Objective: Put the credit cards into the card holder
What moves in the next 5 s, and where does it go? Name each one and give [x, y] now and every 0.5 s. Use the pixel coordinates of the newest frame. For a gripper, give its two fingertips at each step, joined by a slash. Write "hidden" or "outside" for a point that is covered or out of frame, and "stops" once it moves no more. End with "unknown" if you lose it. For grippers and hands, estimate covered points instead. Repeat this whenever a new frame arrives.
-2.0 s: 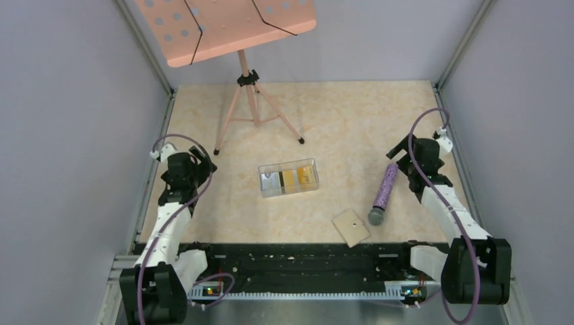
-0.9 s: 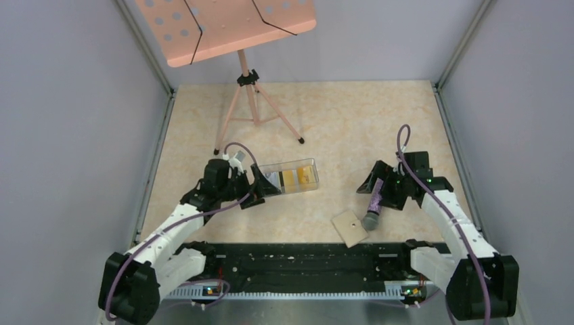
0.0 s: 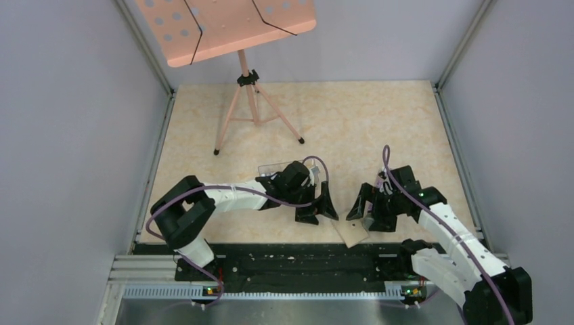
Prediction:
beige card holder with blue sleeves: [350, 228] [350, 228] [344, 228] [335, 227] [331, 226] [333, 225] [332, 224] [323, 225] [312, 227] [313, 228] [311, 232]
purple glitter microphone: [378, 198] [378, 198] [375, 193] [372, 190] stops
robot's left gripper: [319, 222]/[337, 217] [322, 228]/[338, 222] [330, 224]/[342, 219] [311, 222]/[329, 219] [320, 228]/[333, 223] [330, 224]/[334, 223] [328, 230]/[328, 230] [316, 225]/[316, 225] [310, 226]/[310, 226] [312, 227]/[312, 227] [310, 232]/[310, 232]
robot's right gripper: [347, 218]/[369, 228] [355, 220]/[376, 229] [346, 225]/[358, 231] [336, 226]/[345, 230] [332, 229]/[340, 233] [333, 227]/[339, 230] [338, 229]/[350, 234] [338, 216]/[355, 222] [323, 227]/[340, 229] [316, 225]/[330, 226] [314, 225]/[325, 226]

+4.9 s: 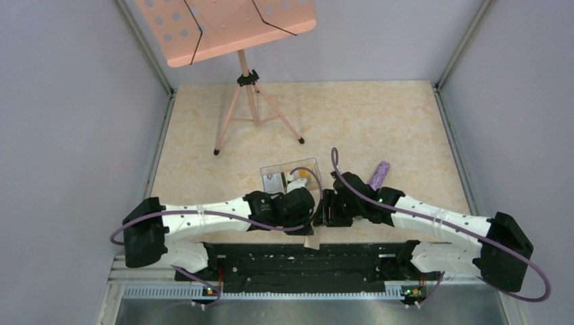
robot's left gripper: [311, 232]/[311, 232] [306, 233]/[306, 233] [302, 229]/[302, 229] [304, 232]/[304, 232] [301, 234]/[301, 234] [299, 234]/[299, 234] [304, 228]/[304, 228] [300, 233]/[300, 233] [309, 237]/[309, 237] [314, 236]/[314, 236] [313, 228]/[313, 228]
robot's right gripper: [315, 223]/[326, 224] [312, 227]/[317, 227] [329, 236]/[334, 236] [310, 225]/[318, 225] [306, 232]/[311, 232] [306, 233]/[309, 233] [325, 230]/[330, 230] [329, 222]/[347, 224] [326, 233]/[337, 234] [327, 236]/[332, 237] [328, 237]/[328, 237]

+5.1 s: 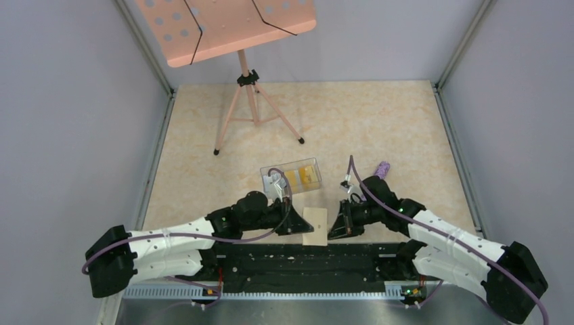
beige card holder with blue sleeves: [315, 226] [311, 197] [308, 183] [307, 180] [307, 180] [308, 178] [307, 186] [306, 191] [305, 194] [305, 195] [305, 184]
robot's left gripper: [312, 228]/[312, 228] [277, 198]/[299, 200] [274, 161]/[294, 176] [281, 157]/[294, 174] [294, 155]/[303, 171] [307, 161]/[311, 177] [310, 176]/[310, 178] [309, 180]/[309, 180] [308, 186]/[308, 186] [310, 182]/[310, 182] [292, 155]/[304, 166]
robot's right gripper: [328, 236]/[328, 236] [318, 197]/[318, 197] [313, 178]/[313, 178] [315, 180]/[315, 180] [308, 179]/[308, 179] [304, 176]/[304, 176] [305, 171]/[305, 171] [307, 164]/[311, 162] [312, 172]/[317, 169] [311, 185]/[312, 185] [308, 172]/[308, 172]

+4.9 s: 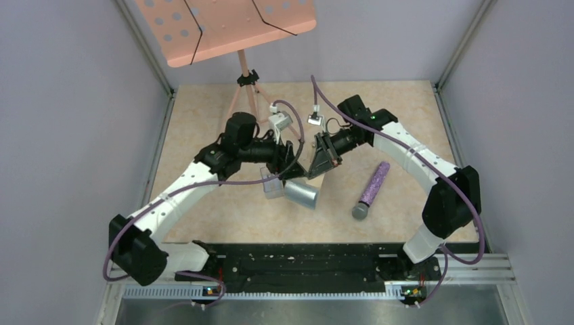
beige card holder with blue sleeves: [306, 186] [303, 171] [305, 169] [304, 172] [306, 177] [304, 175] [298, 181] [294, 184] [303, 174] [326, 168] [331, 168]
robot's left gripper: [297, 162]/[307, 172] [272, 152]/[288, 158] [271, 166]/[284, 172] [278, 166]/[289, 173] [290, 162]/[300, 170] [302, 168]/[302, 169] [300, 166]/[300, 166] [297, 171]/[297, 171] [285, 165]/[292, 166] [255, 178]/[267, 175] [260, 186]/[264, 185]
robot's right gripper: [309, 177]/[309, 177] [310, 163]/[310, 163] [310, 164]/[310, 164] [311, 166]/[311, 166] [312, 172]/[312, 172] [311, 168]/[311, 168] [313, 160]/[317, 159] [302, 174]/[306, 172] [305, 171]/[306, 171] [333, 163]/[333, 163] [335, 163]/[336, 163]

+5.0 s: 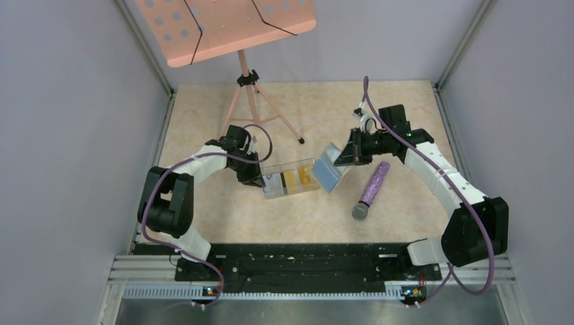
beige card holder with blue sleeves: [331, 168] [330, 169] [330, 171] [323, 174] [319, 179] [321, 183] [321, 183] [321, 183] [321, 183] [321, 183] [321, 189]
clear plastic tray of cards: [291, 178] [268, 181] [258, 184] stops
robot's left gripper: [261, 185]/[263, 185] [242, 186]/[242, 186] [225, 188]/[233, 186] [243, 167]/[251, 165] [260, 164]/[268, 163] [259, 164]/[268, 162] [259, 171]/[268, 170] [267, 178]/[276, 176] [275, 178]/[284, 177] [276, 180]/[285, 180] [276, 182]/[286, 182]
robot's right gripper: [336, 163]/[336, 163] [336, 165]/[336, 165] [335, 167]/[335, 167] [327, 169]/[327, 169] [325, 176]/[326, 177] [328, 169]/[344, 177] [324, 166]/[332, 168] [327, 181]/[327, 181] [320, 171]/[323, 171] [320, 168]/[322, 168] [321, 174]/[326, 174]

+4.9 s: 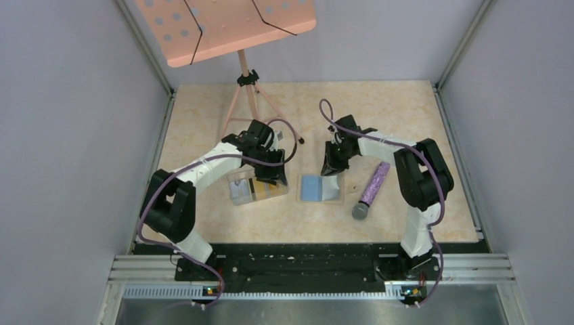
clear plastic tray of cards: [258, 184] [258, 184] [257, 186] [257, 193] [252, 193] stops
robot's left gripper: [276, 183]/[286, 183] [267, 178]/[277, 177] [255, 178]/[265, 175] [255, 185]/[265, 182] [254, 185]/[264, 182] [255, 196]/[263, 193] [261, 197]/[264, 196] stops
robot's right gripper: [322, 174]/[325, 174] [297, 156]/[306, 156] [280, 178]/[283, 178] [279, 189]/[285, 189] [275, 194]/[281, 196] stops

